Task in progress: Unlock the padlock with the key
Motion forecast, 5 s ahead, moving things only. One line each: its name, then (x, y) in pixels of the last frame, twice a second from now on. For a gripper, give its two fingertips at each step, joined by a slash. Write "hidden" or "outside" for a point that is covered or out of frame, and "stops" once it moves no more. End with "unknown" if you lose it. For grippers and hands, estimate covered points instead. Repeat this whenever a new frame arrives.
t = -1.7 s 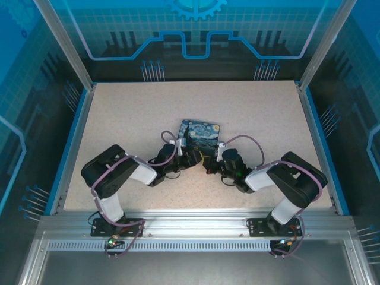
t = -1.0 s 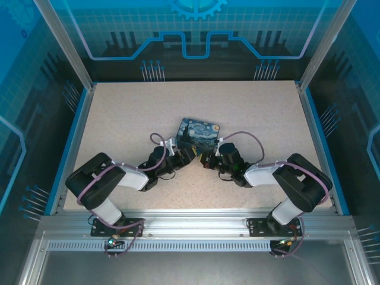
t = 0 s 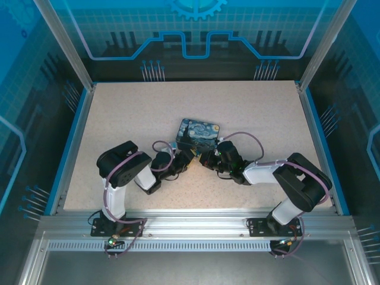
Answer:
robot's left gripper: (193, 158)/(195, 154) (196, 154)/(197, 151) (196, 153)/(197, 152) (196, 153)/(197, 152) (196, 153)/(196, 152) (196, 153)/(196, 152) (196, 153)/(196, 152) (196, 153)/(196, 152) (195, 153)/(196, 152) (195, 151)/(196, 150) (195, 149)/(196, 148)
robot's right gripper: (200, 158)/(200, 158) (199, 158)/(199, 158) (198, 157)/(200, 159) (205, 154)/(212, 155) (210, 158)/(223, 147) (204, 171)/(208, 157) (200, 164)/(202, 155) (199, 163)/(201, 156) (198, 158)/(198, 157) (199, 155)/(199, 155) (199, 153)/(199, 153)

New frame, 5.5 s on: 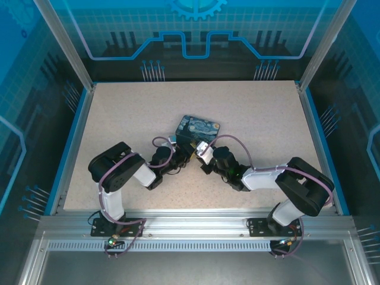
robot's left gripper: (195, 149)/(196, 148) (195, 150)/(196, 149) (194, 155)/(196, 152) (185, 150)/(191, 145) (176, 151)/(184, 145) (173, 153)/(182, 148) (173, 153)/(183, 148) (174, 153)/(183, 148) (174, 153)/(183, 148) (177, 153)/(185, 148) (185, 157)/(191, 152)

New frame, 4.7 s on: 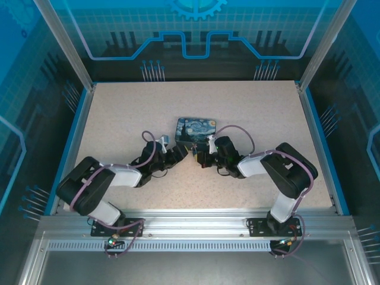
small blue padlock: (195, 151) (196, 152) (197, 151) (198, 151) (199, 150) stops
robot's left gripper: (181, 156)/(187, 151) (188, 156)/(193, 151) (193, 157)/(197, 152) (195, 156)/(198, 152) (197, 155)/(200, 151) (198, 154)/(201, 151) (200, 153)/(202, 150) stops
robot's right gripper: (197, 156)/(197, 156) (197, 158)/(197, 158) (197, 158)/(197, 158) (198, 157)/(198, 157) (198, 156)/(200, 157) (198, 157)/(201, 157) (199, 158)/(203, 158) (199, 157)/(204, 157) (204, 160)/(213, 155) (202, 169)/(207, 158) (205, 168)/(208, 158)

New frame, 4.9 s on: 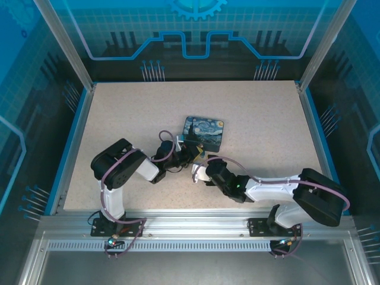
Starry Night tin box: (202, 134) (202, 134) (202, 134) (203, 133) (204, 133) (206, 134) (207, 134) (206, 134) (206, 135) (199, 137) (195, 138)
small blue padlock: (202, 151) (202, 151) (202, 150) (201, 150) hidden hidden (212, 150) (211, 151) (210, 153) stops
small silver key: (202, 157) hidden hidden hidden hidden hidden (214, 157) (214, 157) (213, 159) stops
robot's left gripper: (201, 152)/(201, 151) (201, 152)/(201, 152) (201, 152)/(201, 152) (200, 151)/(201, 150) (192, 153)/(195, 148) (180, 149)/(184, 143) (184, 132)/(193, 127) (184, 143)/(193, 138) (183, 144)/(191, 140) (180, 149)/(188, 144) (179, 151)/(187, 146)
robot's right gripper: (206, 168)/(208, 158) (204, 162)/(206, 154) (202, 159)/(203, 153) (202, 154)/(202, 154) (204, 150)/(204, 150) (212, 153)/(212, 153) (215, 157)/(215, 157) (216, 158)/(217, 158) (217, 154)/(226, 155) (211, 145)/(220, 145) (208, 145)/(215, 144)

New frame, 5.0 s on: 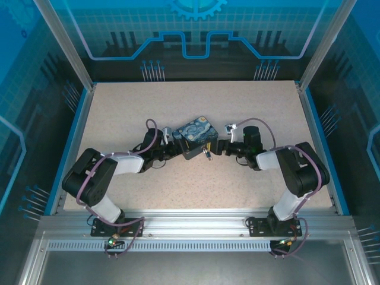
small blue padlock: (207, 153) (208, 153) (206, 153) (204, 154) (203, 155) (203, 154) (207, 150) (218, 145) (226, 163) (223, 177) (217, 179)
small silver key: (210, 159) (210, 159) (208, 159) (204, 160) (200, 160) (199, 160) (203, 155) (214, 150) (223, 170) (221, 183) (216, 185)
robot's left gripper: (179, 151)/(187, 146) (179, 151)/(188, 146) (179, 151)/(188, 147) (179, 151)/(188, 147) (179, 151)/(188, 147) (179, 151)/(188, 147) (180, 151)/(188, 147) (173, 148)/(185, 142) (146, 136)/(162, 132) (138, 142)/(156, 137) (138, 143)/(156, 138)
robot's right gripper: (208, 145)/(215, 144) (201, 149)/(208, 147) (198, 151)/(204, 150) (200, 152)/(204, 151) (201, 153)/(204, 152) (205, 152)/(205, 152) (210, 148)/(210, 148) (220, 144)/(220, 144) (229, 161)/(229, 161) (224, 175)/(225, 175) (218, 175)/(218, 175)

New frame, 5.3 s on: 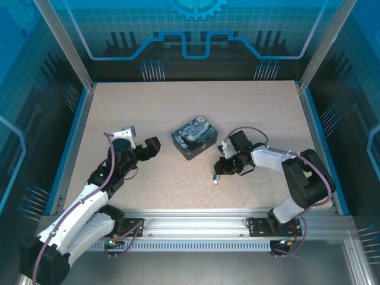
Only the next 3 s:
robot's left gripper: (138, 144)/(156, 139) (137, 144)/(155, 139) (122, 137)/(143, 132) (115, 140)/(137, 138) (113, 140)/(134, 137) (124, 139)/(144, 139) (124, 131)/(144, 131)
robot's right gripper: (215, 173)/(216, 173) (221, 157)/(229, 156) (247, 146)/(268, 143) (254, 148)/(275, 148) (246, 138)/(265, 135) (245, 134)/(264, 131) (245, 134)/(264, 131)

